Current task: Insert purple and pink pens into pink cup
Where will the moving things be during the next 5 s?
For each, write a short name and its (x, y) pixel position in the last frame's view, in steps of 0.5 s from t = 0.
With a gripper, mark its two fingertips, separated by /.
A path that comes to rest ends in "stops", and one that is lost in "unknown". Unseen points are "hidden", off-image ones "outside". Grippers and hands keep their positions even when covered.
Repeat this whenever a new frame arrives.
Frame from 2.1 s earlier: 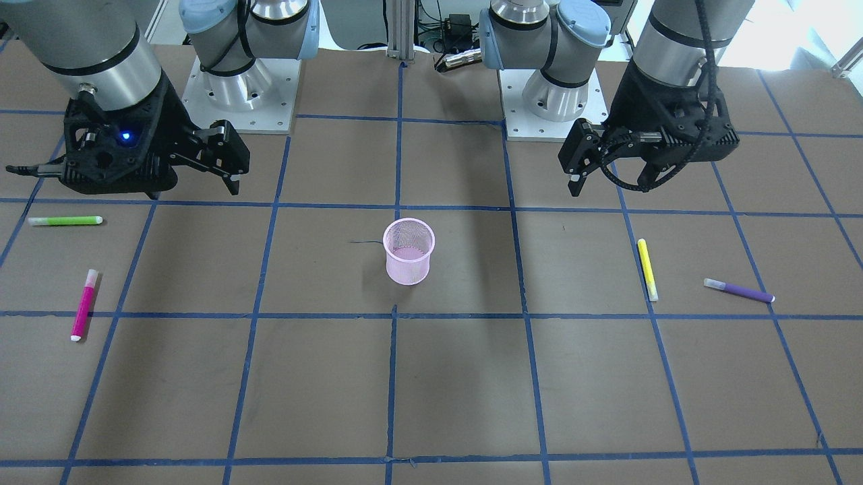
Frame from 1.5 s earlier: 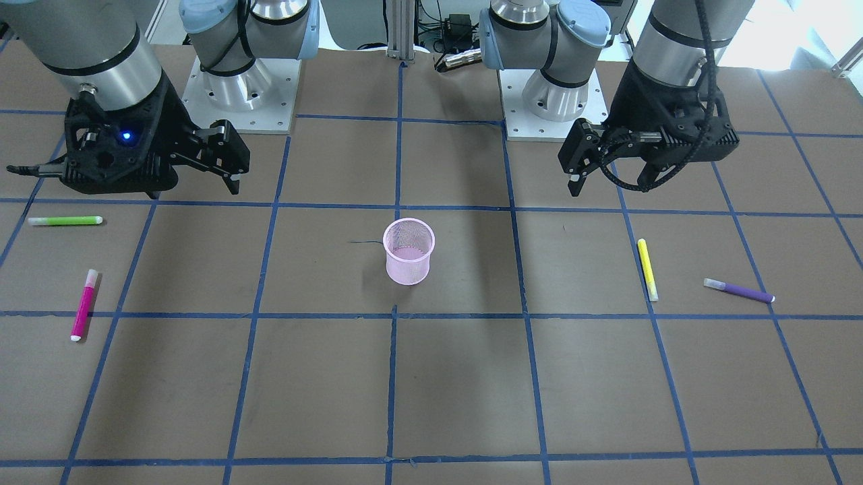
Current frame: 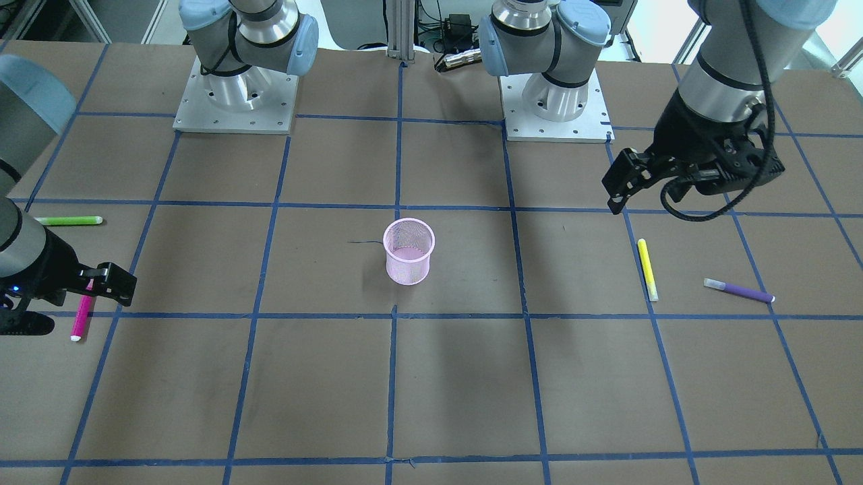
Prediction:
pink pen: (84, 306) (84, 306) (84, 306) (84, 306) (111, 306) (139, 307) (206, 294) (310, 269) (410, 245) stops
purple pen: (739, 290) (739, 290) (739, 290) (739, 290) (739, 290) (739, 290) (740, 291) (741, 293) (743, 295) (749, 303) (739, 309)
robot's left gripper: (687, 203)/(638, 219) (728, 215)/(699, 245) (735, 221)/(720, 258) (747, 244)/(734, 281) (734, 262)/(724, 299) (723, 264)/(717, 298) (718, 279)/(716, 291) (719, 287)/(719, 289) (722, 288)/(722, 291) (729, 293)/(729, 296) (719, 303)/(718, 306)
robot's right gripper: (116, 306)/(55, 308) (98, 311)/(42, 320) (100, 315)/(51, 324) (95, 319)/(67, 324) (80, 323)/(70, 324) (94, 330)/(82, 333) (246, 312)/(234, 316) (387, 274)/(376, 278) (418, 250)/(408, 253) (422, 251)/(412, 254) (423, 264)/(413, 267)

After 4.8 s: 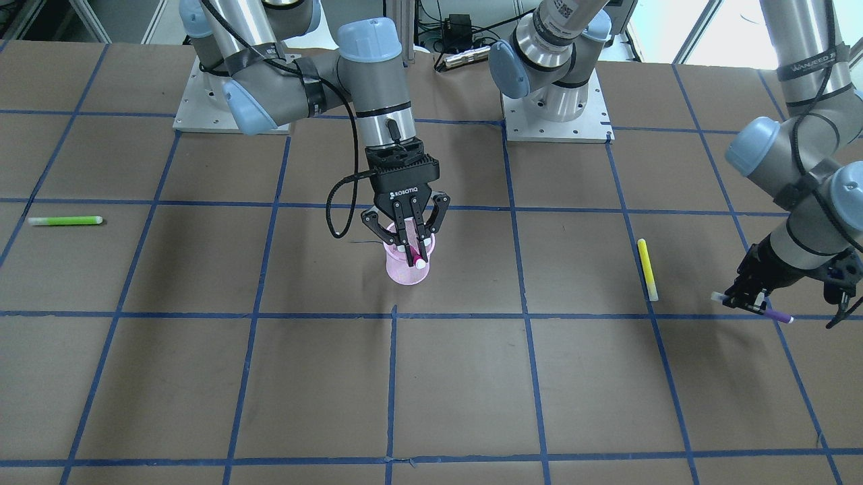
purple pen: (752, 307) (718, 311) (683, 313) (642, 302) (589, 287) (521, 267) (453, 246) (427, 237) (420, 233) (418, 235) (418, 240)
robot's left gripper: (728, 299)/(727, 302) (696, 308)/(695, 311) (644, 307)/(644, 310) (611, 298)/(611, 301) (549, 283)/(547, 286) (476, 261)/(474, 263) (427, 245)/(425, 247) (411, 231)/(409, 233) (406, 230)/(404, 232) (408, 233)/(406, 235) (418, 227)/(400, 245)
robot's right gripper: (422, 260)/(412, 262) (423, 265)/(414, 267) (429, 255)/(400, 262) (397, 267)/(343, 275) (305, 283)/(248, 285) (254, 249)/(190, 252) (236, 221)/(168, 227) (236, 192)/(168, 200) (241, 197)/(175, 206) stops

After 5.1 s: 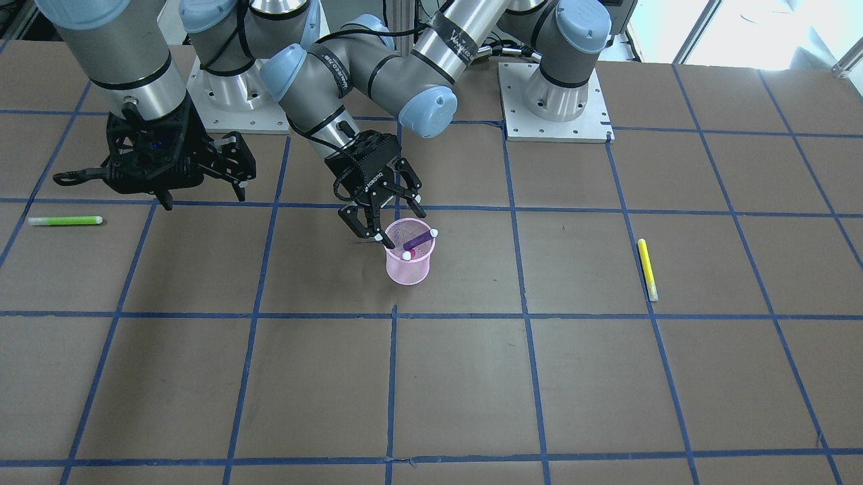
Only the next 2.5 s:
robot's left gripper: (420, 223)/(397, 246) (436, 215)/(400, 249) (500, 232)/(460, 270) (597, 243)/(549, 278) (687, 215)/(631, 237) (658, 205)/(599, 211)

